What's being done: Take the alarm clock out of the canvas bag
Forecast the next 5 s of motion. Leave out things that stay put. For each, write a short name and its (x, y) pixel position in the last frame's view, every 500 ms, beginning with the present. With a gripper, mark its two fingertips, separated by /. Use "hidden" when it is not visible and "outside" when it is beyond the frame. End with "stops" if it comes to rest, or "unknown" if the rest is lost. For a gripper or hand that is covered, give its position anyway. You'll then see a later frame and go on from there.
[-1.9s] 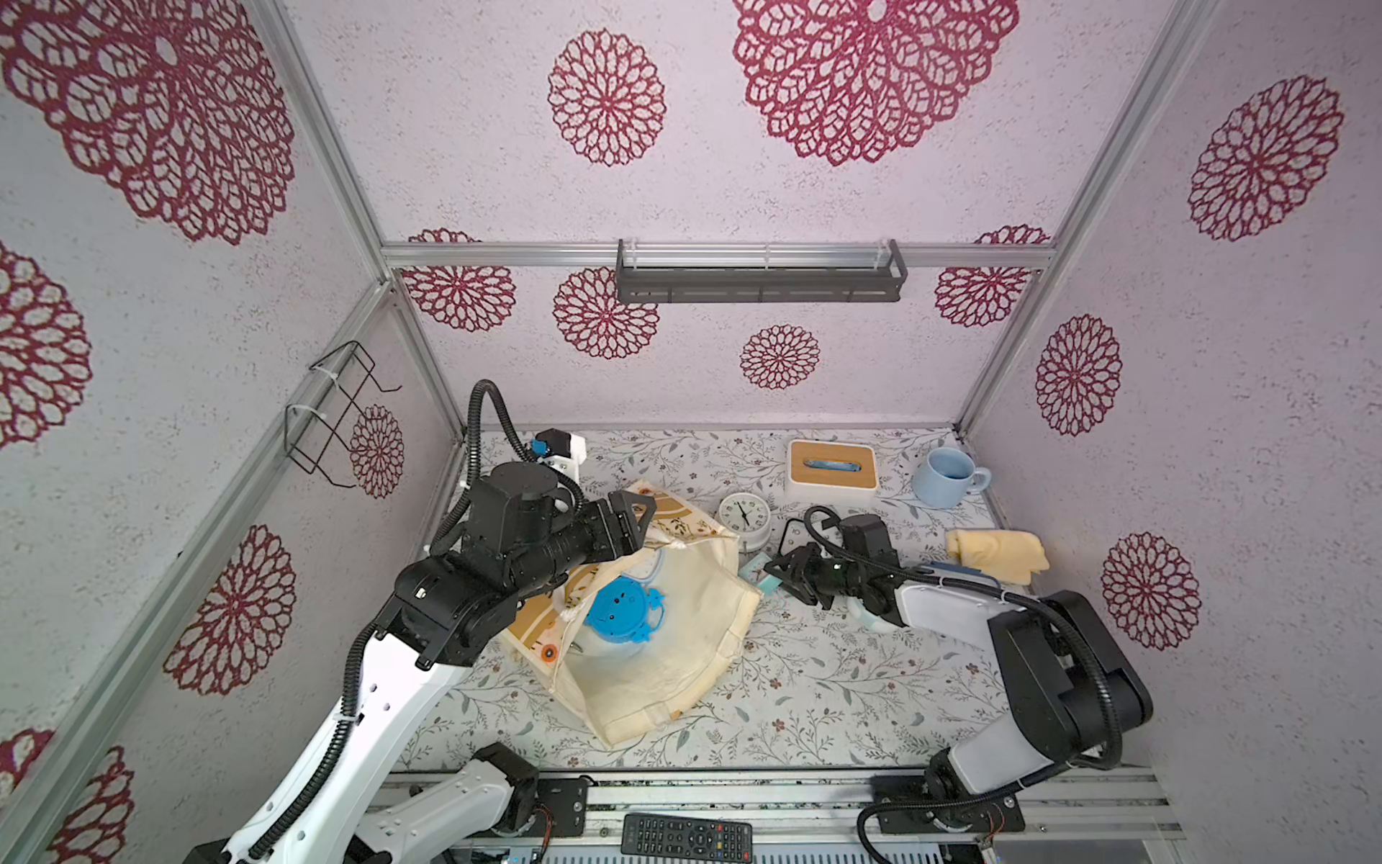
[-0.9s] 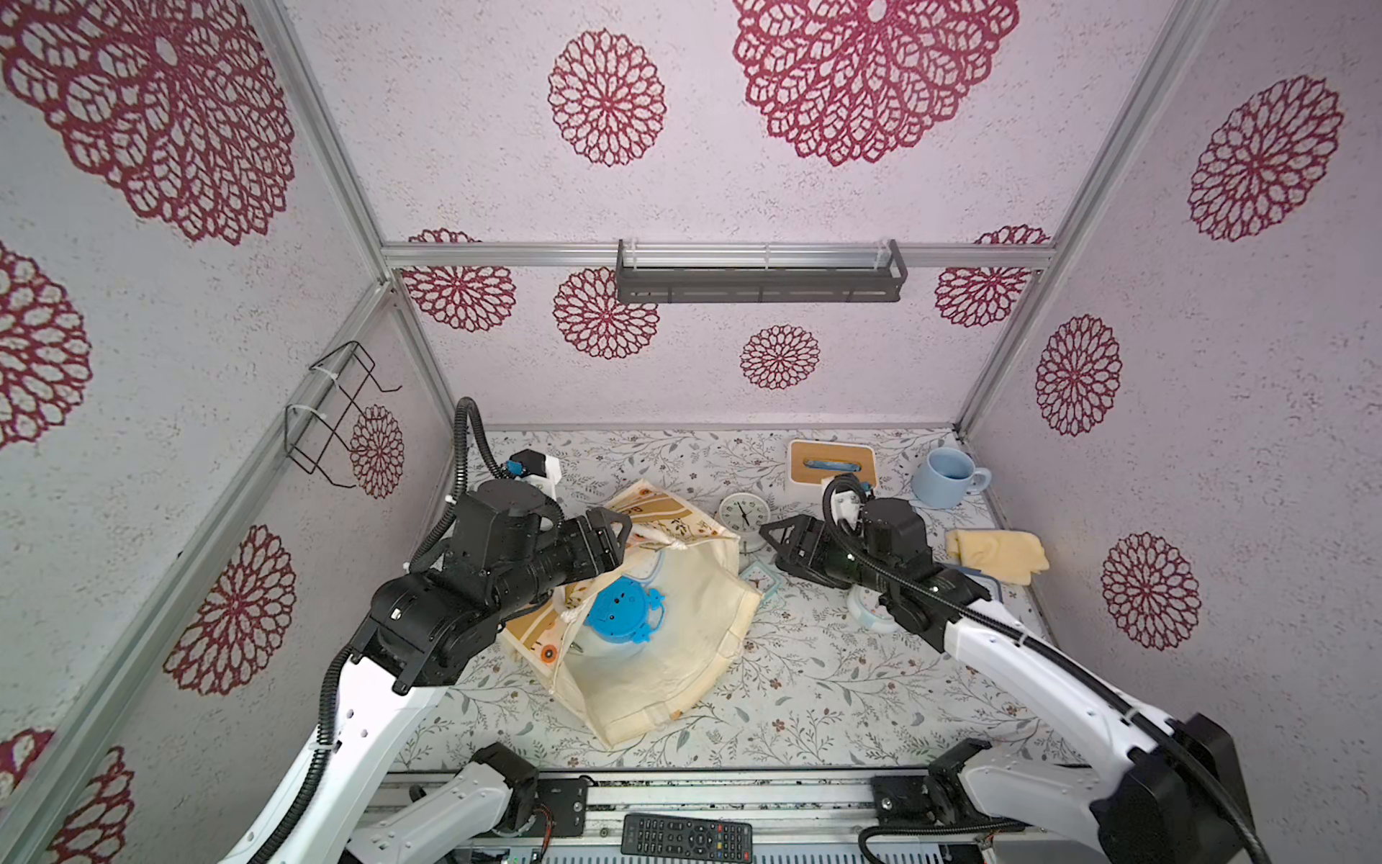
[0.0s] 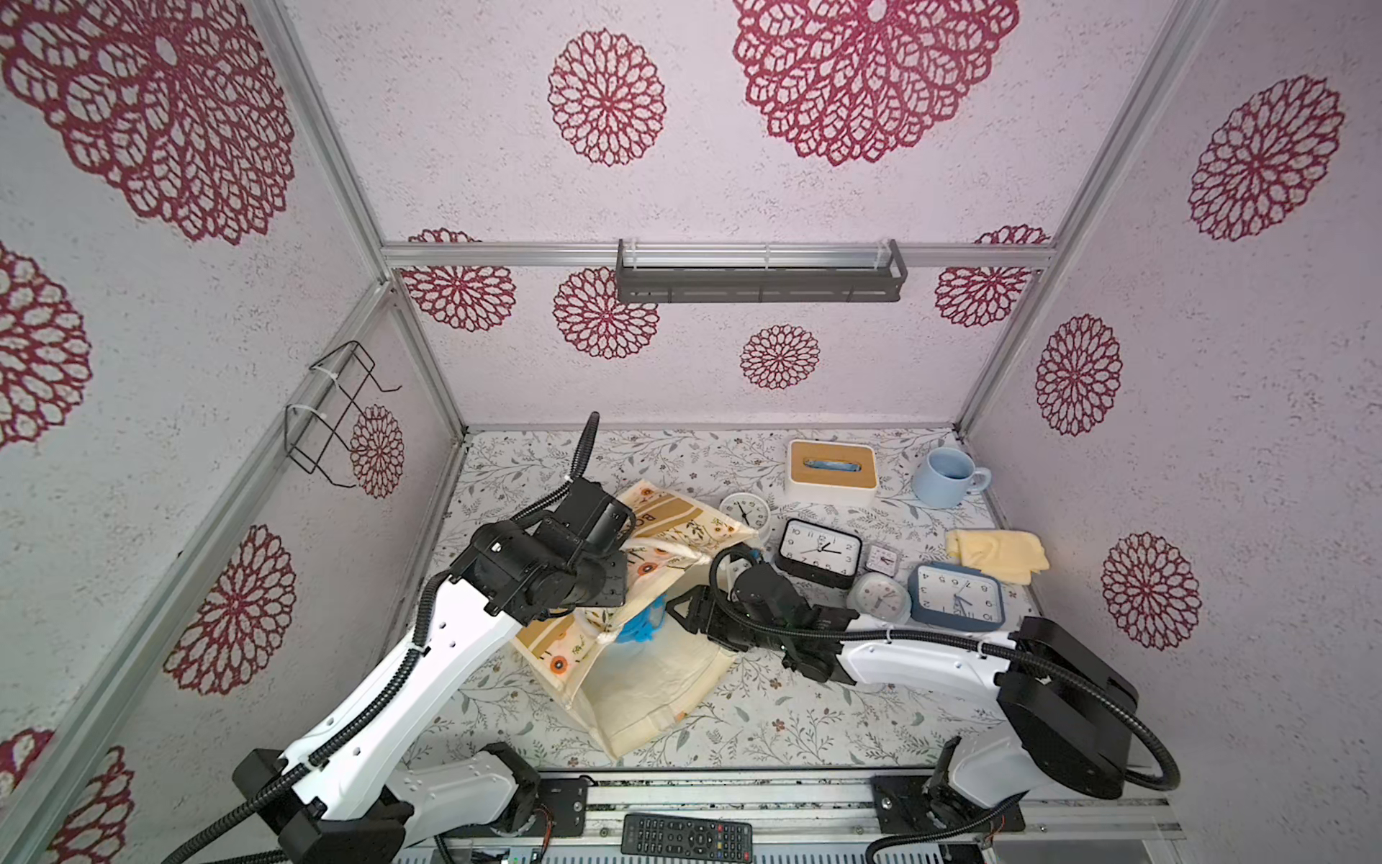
bright blue twin-bell alarm clock: (637, 616) (635, 613) (635, 616) (634, 616) (629, 616) (632, 618) (640, 620) (641, 620) (640, 618) (638, 613) (672, 608)
robot's left gripper: (593, 580)/(617, 580) (590, 562)/(630, 564) (627, 583)/(657, 594) (632, 575)/(668, 596) (620, 570)/(634, 579) (634, 558)/(636, 560) (643, 565)/(645, 567) (644, 567)/(647, 568) (645, 567)/(647, 569) (643, 565)/(646, 566) (631, 560)/(634, 561)
robot's right gripper: (667, 607)/(694, 621) (657, 590)/(683, 607) (658, 578)/(686, 593) (655, 574)/(685, 587) (656, 569)/(687, 580) (659, 589)/(684, 607) (667, 605)/(689, 625) (664, 608)/(676, 619) (663, 603)/(668, 607) (660, 596)/(663, 598) (668, 582)/(671, 582)

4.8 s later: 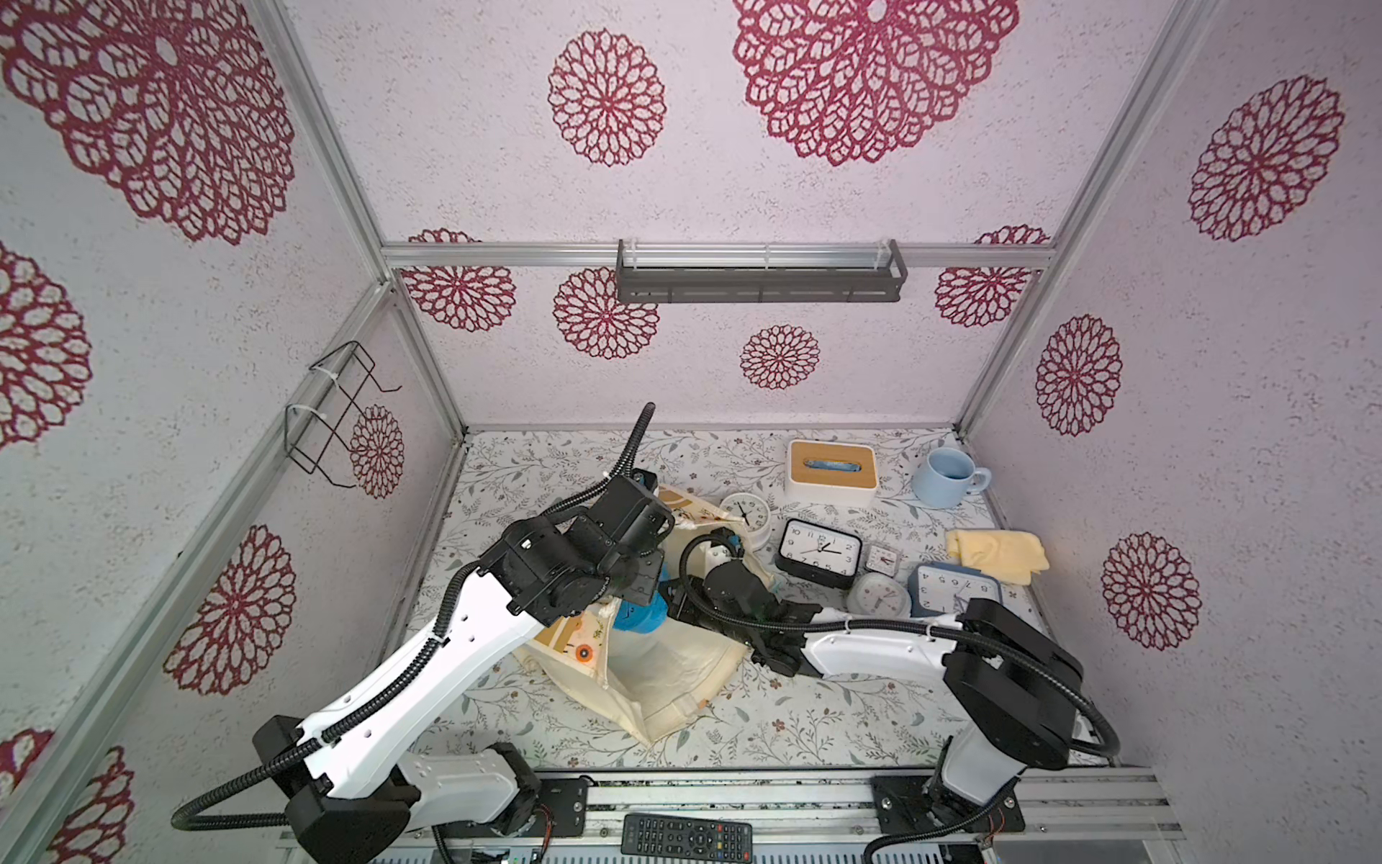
bright blue twin-bell alarm clock: (639, 607) (722, 610) (813, 623) hidden hidden hidden (810, 607) stops
robot's left gripper: (634, 561)/(637, 561) (629, 559)/(632, 560) (632, 557)/(635, 558) (629, 560)/(632, 561) (620, 557)/(623, 557) (619, 556)/(622, 557) (618, 554)/(621, 555) (620, 566)/(623, 566) (620, 602)/(623, 602) (623, 582)/(626, 582) (616, 576)/(618, 576)
robot's right gripper: (661, 586)/(664, 587) (724, 587)/(727, 587) (853, 614)/(857, 615) (834, 594)/(839, 592) (819, 588)/(822, 585) (807, 593)/(809, 589) (795, 626)/(806, 609) (799, 645)/(817, 620) (746, 638)/(766, 609) (652, 668)/(673, 635) (614, 654)/(648, 625)

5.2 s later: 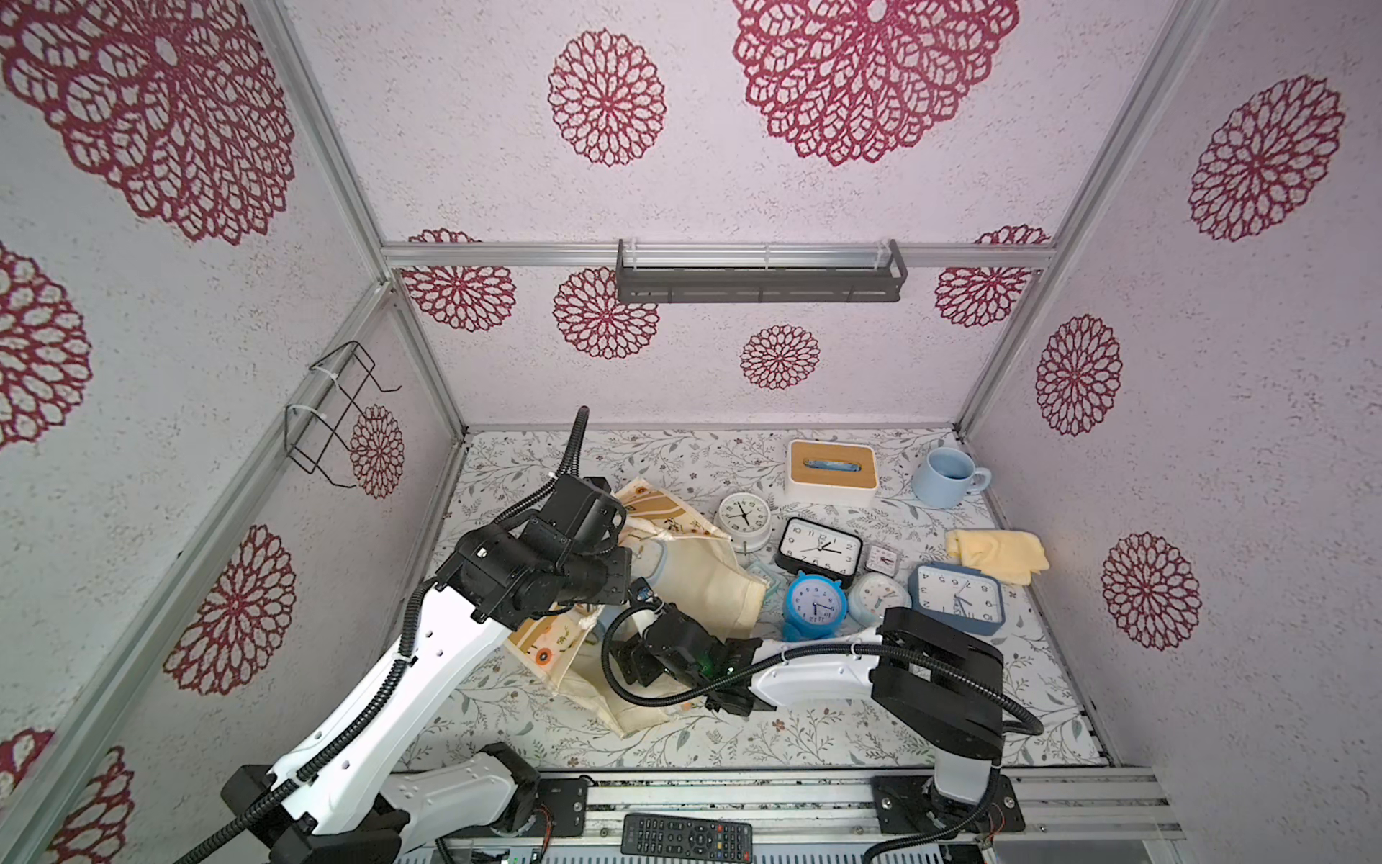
pale blue square clock: (618, 626) (618, 622) (641, 609) (665, 583) hidden hidden hidden hidden (866, 663) hidden (866, 663)
robot's left gripper: (615, 575)/(617, 575) (613, 574)/(616, 575) (613, 574)/(616, 574) (615, 566)/(617, 566) (616, 562)/(619, 562) (620, 560)/(623, 560) (625, 552)/(627, 552) (622, 547)/(624, 547) (615, 543)/(618, 543) (612, 559)/(615, 559) (615, 556)/(617, 556)
robot's right gripper: (608, 643)/(644, 615) (608, 626)/(627, 614) (626, 614)/(644, 600) (729, 617)/(749, 601) (845, 637)/(871, 632) (876, 667)/(900, 660) (859, 682)/(892, 670) (842, 684)/(877, 670) (811, 631)/(849, 622) (726, 623)/(752, 608) (634, 659)/(662, 613)

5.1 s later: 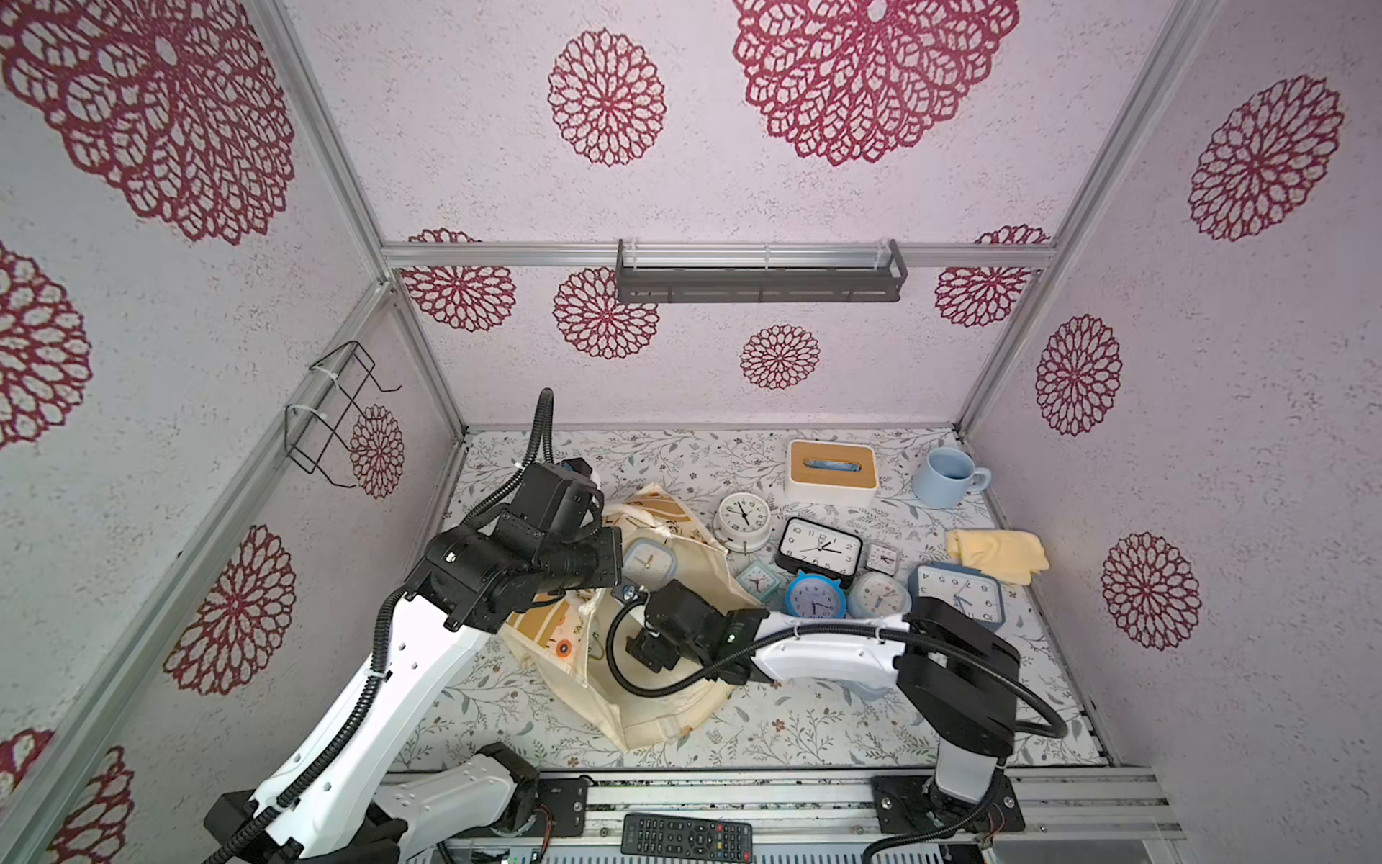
pale blue square clock: (648, 564) (641, 559) hidden hidden hidden hidden hidden hidden hidden (792, 587) (895, 618)
robot's left gripper: (616, 556)/(618, 555) (623, 553)/(625, 553) (626, 553)/(629, 553) (625, 550)/(628, 550) (624, 551)/(627, 551) (624, 551)/(627, 551) (624, 551)/(627, 551) (625, 551)/(627, 551) (626, 548)/(629, 548) (633, 538)/(636, 537) (635, 532)/(638, 532)
robot's right gripper: (631, 638)/(660, 595) (626, 583)/(664, 551) (623, 567)/(667, 546) (612, 603)/(651, 571) (600, 599)/(639, 564) (602, 595)/(644, 563) (604, 593)/(645, 564) (618, 612)/(659, 579) (659, 624)/(701, 586) (773, 575)/(827, 560) (892, 582)/(947, 613)

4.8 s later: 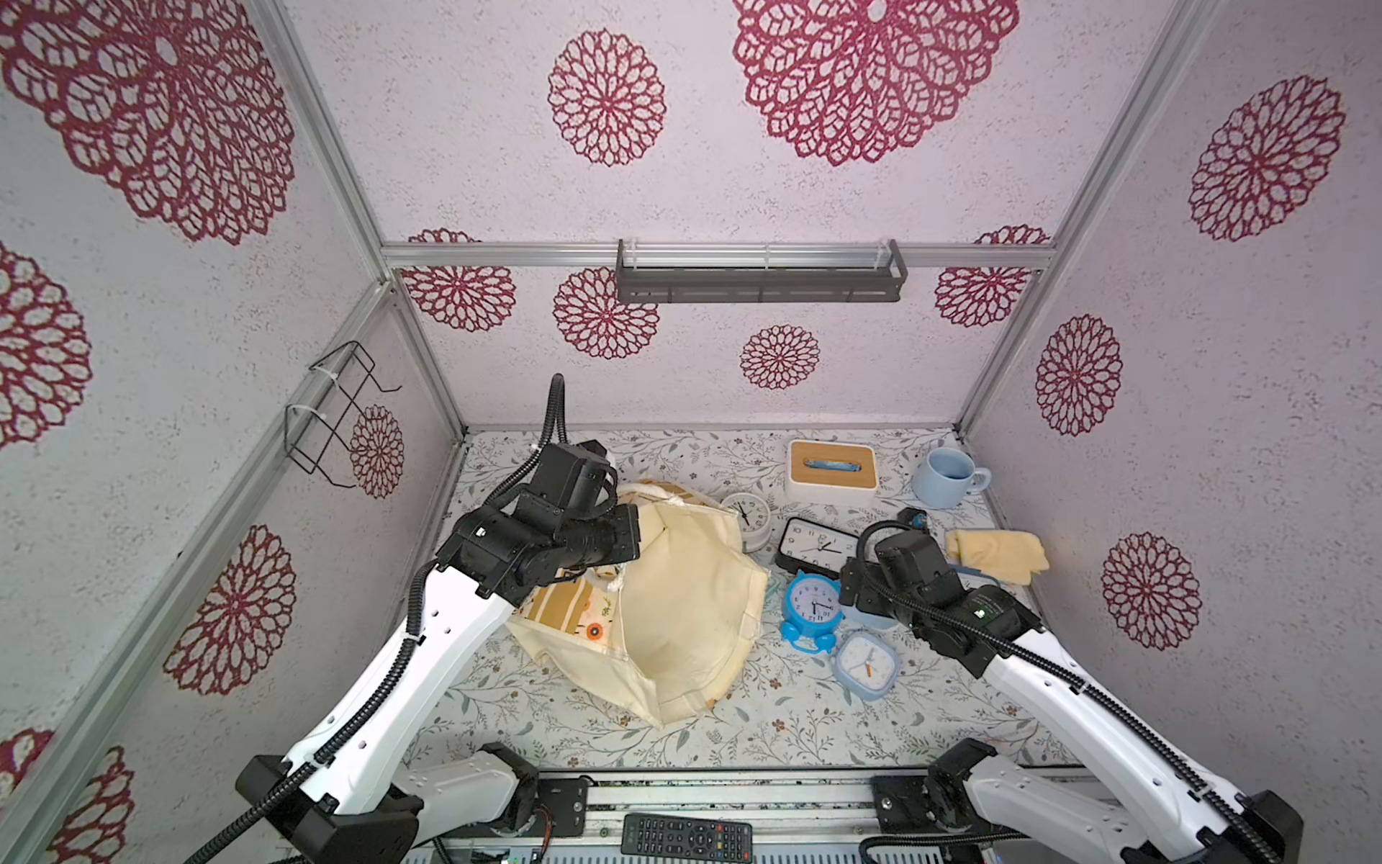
pale blue square clock: (868, 605) (935, 637) (942, 665) (939, 663) (942, 663) (944, 663) (944, 663) hidden hidden hidden hidden
white twin-bell alarm clock: hidden hidden hidden hidden (602, 622) (605, 625) (616, 623) (630, 623) (639, 622) (637, 624) (626, 633)
black round clock: hidden hidden hidden hidden hidden (583, 626) (592, 616) (614, 599) (628, 590) stops
robot's left gripper: (636, 534)/(638, 533) (630, 528)/(633, 528) (626, 527)/(629, 526) (623, 521)/(625, 520) (630, 530)/(632, 530) (616, 558)/(619, 557) (611, 561)/(614, 561) (608, 566)/(611, 565) (613, 593)/(615, 592) stops
robot's right gripper: (843, 573)/(901, 586) (933, 604)/(977, 653) (940, 640)/(977, 694) (935, 635)/(971, 689) (947, 592)/(986, 646) (835, 565)/(864, 566) (697, 670)/(719, 626) (641, 642)/(673, 615) (641, 624)/(667, 602) (674, 654)/(675, 615) (651, 656)/(647, 629)

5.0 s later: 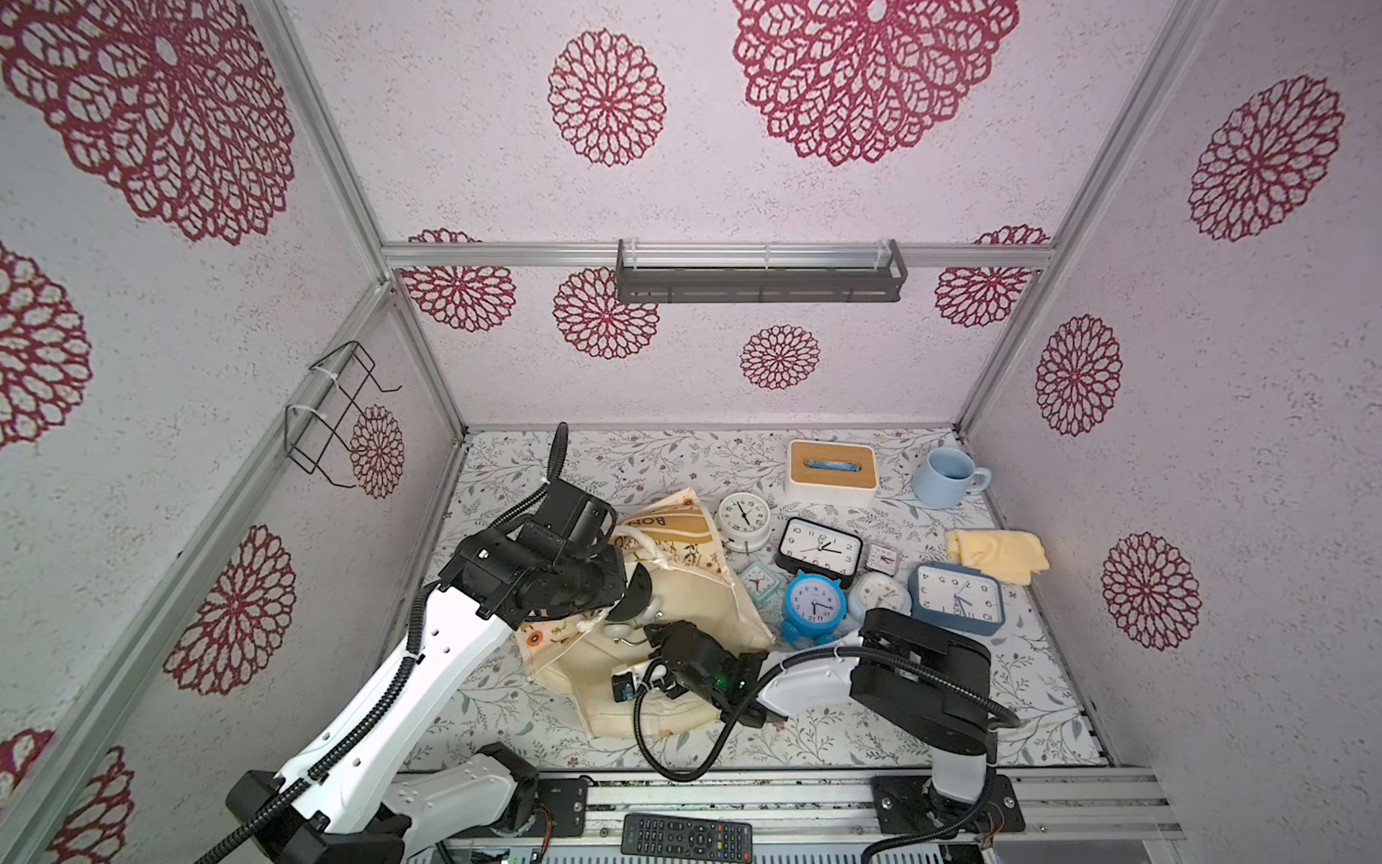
cream canvas bag: (641, 611) (637, 616) (635, 616) (626, 613) (617, 610) (584, 598) (543, 594) stops
white twin-bell alarm clock: (626, 633) (624, 631) (624, 631) (635, 637) (646, 643) (644, 633) (686, 591) (725, 604) (708, 621) (707, 626) (729, 626)
robot's left gripper: (614, 586)/(617, 586) (616, 586)/(619, 585) (614, 585)/(617, 584) (605, 569)/(608, 568) (594, 553)/(597, 553) (555, 543)/(557, 542) (487, 549)/(489, 547) (478, 547)/(480, 545) (482, 547)/(483, 545) (489, 550)/(491, 547) (503, 546)/(504, 544)
robot's right gripper: (651, 656)/(647, 629) (637, 638)/(635, 622) (635, 626)/(635, 624) (642, 625)/(642, 623) (661, 648)/(661, 645) (662, 620)/(663, 618) (695, 573)/(696, 571) (731, 583)/(733, 582) (709, 595)/(711, 595) (753, 605)/(755, 605) (796, 631)/(799, 632)

